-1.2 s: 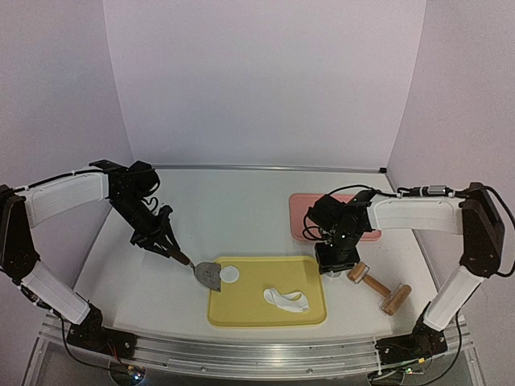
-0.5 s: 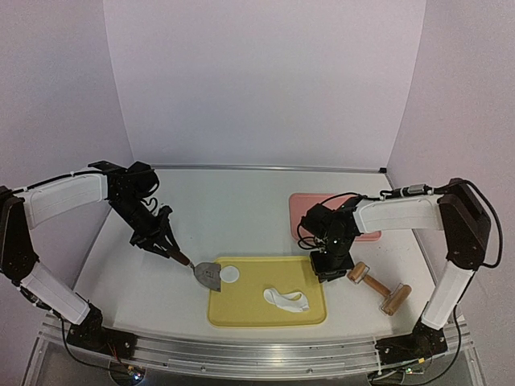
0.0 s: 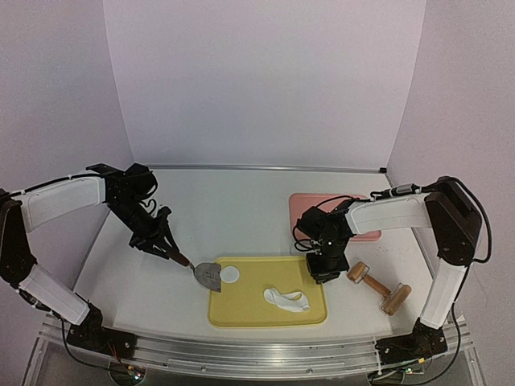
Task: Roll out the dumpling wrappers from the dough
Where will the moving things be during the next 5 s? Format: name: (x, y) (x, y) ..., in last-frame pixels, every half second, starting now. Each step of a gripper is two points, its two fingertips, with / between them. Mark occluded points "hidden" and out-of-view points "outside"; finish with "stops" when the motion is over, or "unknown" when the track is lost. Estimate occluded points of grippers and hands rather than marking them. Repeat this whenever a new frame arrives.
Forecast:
metal spatula with wooden handle: (194, 267) (196, 267) (198, 268) (200, 268) (206, 273) (213, 278) (217, 282) (213, 277) (209, 268) (215, 239) (241, 217)
round white dumpling wrapper: (229, 274) (229, 274) (229, 275) (229, 275) (235, 277) (241, 279) (245, 281) (240, 275) (238, 267) (241, 237) (266, 217)
yellow tray: (268, 291) (266, 292) (264, 292) (262, 293) (260, 293) (258, 293) (257, 293) (254, 292) stops
white dough scrap: (286, 300) (284, 300) (282, 301) (280, 301) (278, 301) (277, 301) (276, 301) (273, 300) stops
left gripper: (170, 259)/(179, 252) (171, 260)/(181, 253) (172, 261)/(182, 253) (174, 262)/(183, 254) (179, 269)/(187, 260) (184, 275)/(191, 267) (188, 280)/(193, 272) (184, 277)/(189, 268) (182, 270)/(187, 260) (186, 240)/(191, 231) (216, 217)/(221, 207)
right gripper: (318, 284)/(325, 282) (316, 284)/(323, 282) (314, 283)/(321, 282) (312, 283)/(319, 282) (310, 283)/(317, 282) (308, 282)/(314, 282) (307, 282)/(314, 281) (305, 282)/(311, 281) (303, 282)/(310, 281) (298, 270)/(315, 270) (327, 234)/(346, 237)

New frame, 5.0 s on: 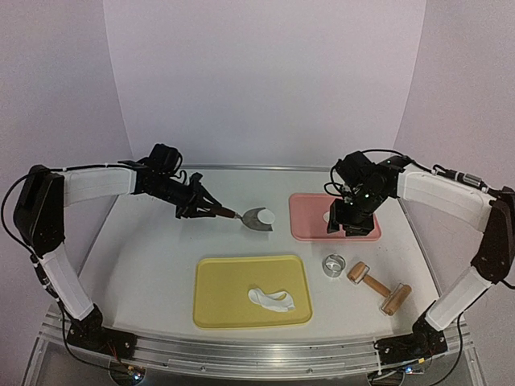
metal spatula with wooden handle: (242, 216) (248, 206) (255, 195) (261, 185) (206, 205) (185, 235) (177, 255) stops
round white dumpling wrapper: (266, 216) (278, 218) (290, 220) (303, 222) stops
left gripper: (216, 216)/(222, 207) (223, 207)/(229, 197) (230, 197)/(236, 188) (236, 187)/(243, 178) (186, 212)/(191, 202) (167, 244)/(172, 232) (157, 272)/(161, 258) (152, 283)/(165, 261) (135, 285)/(155, 261) (132, 230)/(154, 210) (129, 167)/(137, 154)
right gripper: (328, 233)/(347, 236) (333, 237)/(352, 240) (339, 241)/(357, 244) (344, 245)/(362, 248) (339, 242)/(357, 246) (337, 244)/(356, 248) (337, 247)/(356, 251) (338, 249)/(358, 253) (336, 246)/(364, 249) (352, 225)/(383, 230) (384, 211)/(413, 216)

